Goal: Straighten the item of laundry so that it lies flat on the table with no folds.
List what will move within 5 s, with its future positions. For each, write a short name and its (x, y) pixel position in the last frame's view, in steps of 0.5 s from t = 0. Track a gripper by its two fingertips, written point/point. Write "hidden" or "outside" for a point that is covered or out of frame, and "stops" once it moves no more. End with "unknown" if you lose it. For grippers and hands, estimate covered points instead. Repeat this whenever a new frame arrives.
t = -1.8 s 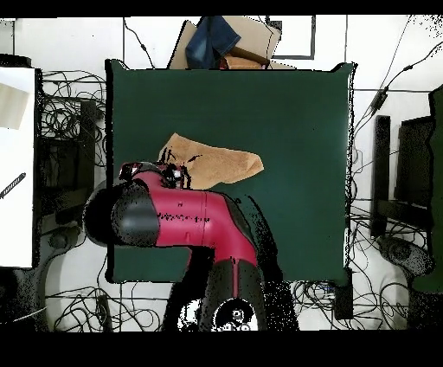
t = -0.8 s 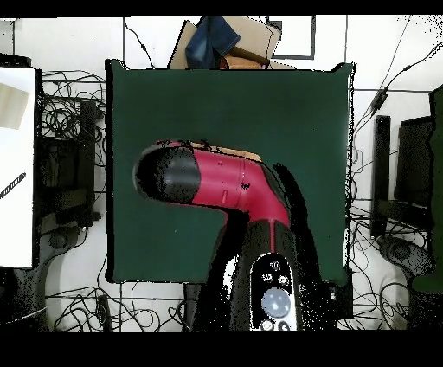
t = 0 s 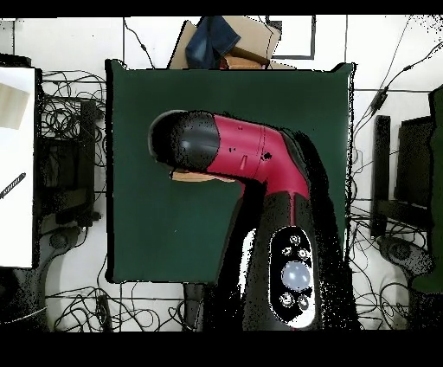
tan towel: (213, 158) (214, 154) (217, 146) (220, 128) (221, 109) (223, 112) (224, 102) (226, 100) (224, 108) (222, 119) (223, 132)
gripper: (201, 131)/(201, 131) (206, 125)/(206, 125) (212, 124)/(212, 124) (219, 98)/(219, 98) (223, 80)/(223, 80) (223, 79)/(223, 79) (224, 68)/(224, 68) (225, 66)/(225, 66) (221, 83)/(221, 83) (224, 102)/(224, 102) (221, 124)/(221, 124)

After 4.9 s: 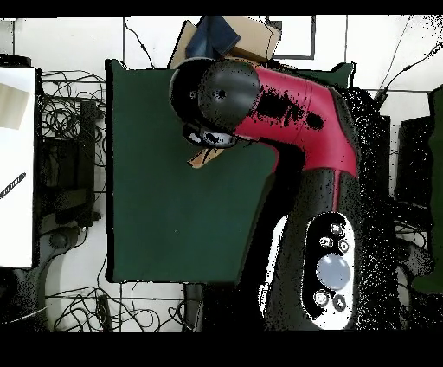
tan towel: (223, 130) (225, 137) (228, 143) (230, 146) (230, 148) stops
gripper: (222, 123)/(222, 123) (224, 138)/(224, 138) (228, 153)/(228, 153) (227, 165)/(227, 165) (224, 172)/(224, 172) (219, 176)/(219, 176) (213, 172)/(213, 172) (218, 153)/(218, 153) (222, 158)/(222, 158) (222, 160)/(222, 160) (220, 168)/(220, 168)

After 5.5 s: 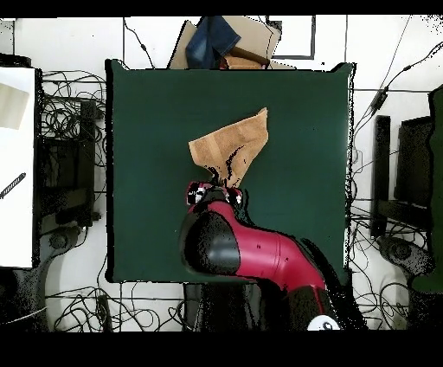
tan towel: (230, 150) (230, 152) (228, 155) (227, 161) (227, 163) (228, 165) (231, 171) (233, 174) stops
gripper: (218, 177)/(218, 177) (215, 188)/(215, 188) (213, 198)/(213, 198) (212, 209)/(212, 209) (211, 212)/(211, 212) (205, 207)/(209, 207) (198, 205)/(214, 206) (200, 205)/(216, 206) (186, 201)/(202, 202) (155, 191)/(172, 190) (159, 156)/(177, 157)

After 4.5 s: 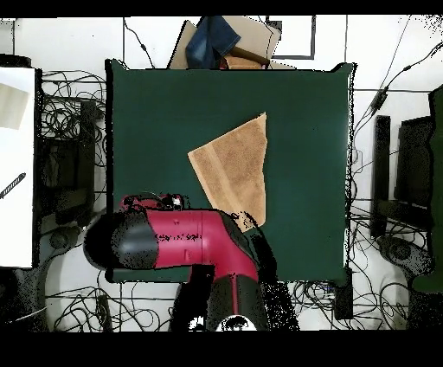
gripper: (154, 190)/(172, 189) (159, 156)/(178, 157) (152, 136)/(171, 137) (158, 112)/(177, 114) (170, 117)/(187, 119) (168, 122)/(185, 124) (168, 119)/(185, 122) (186, 116)/(202, 119) (188, 120)/(204, 123) (184, 122)/(199, 125) (177, 122)/(193, 125)

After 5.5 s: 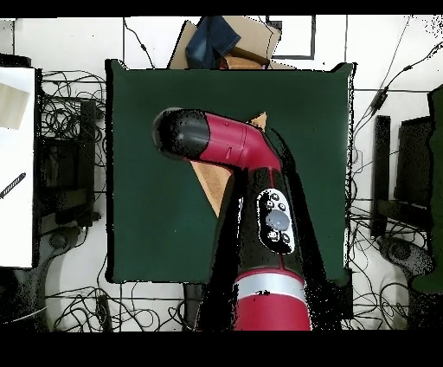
gripper: (180, 121)/(195, 124) (181, 116)/(196, 119) (181, 107)/(196, 111) (180, 101)/(196, 104) (180, 99)/(196, 103) (183, 98)/(198, 102) (181, 97)/(196, 101) (178, 97)/(194, 100) (189, 106)/(203, 111) (198, 114)/(212, 119) (195, 115)/(209, 119)

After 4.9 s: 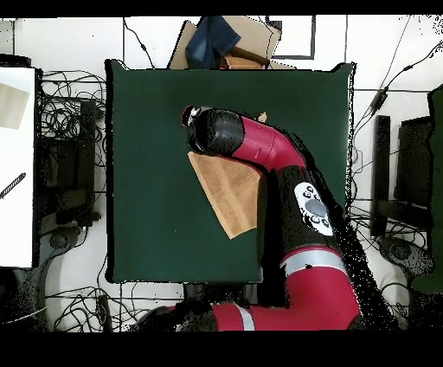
gripper: (195, 115)/(209, 119) (191, 117)/(205, 121) (191, 119)/(205, 123) (189, 118)/(203, 122) (189, 117)/(202, 121) (193, 127)/(206, 130) (193, 132)/(206, 135) (192, 135)/(205, 138) (189, 135)/(202, 137) stops

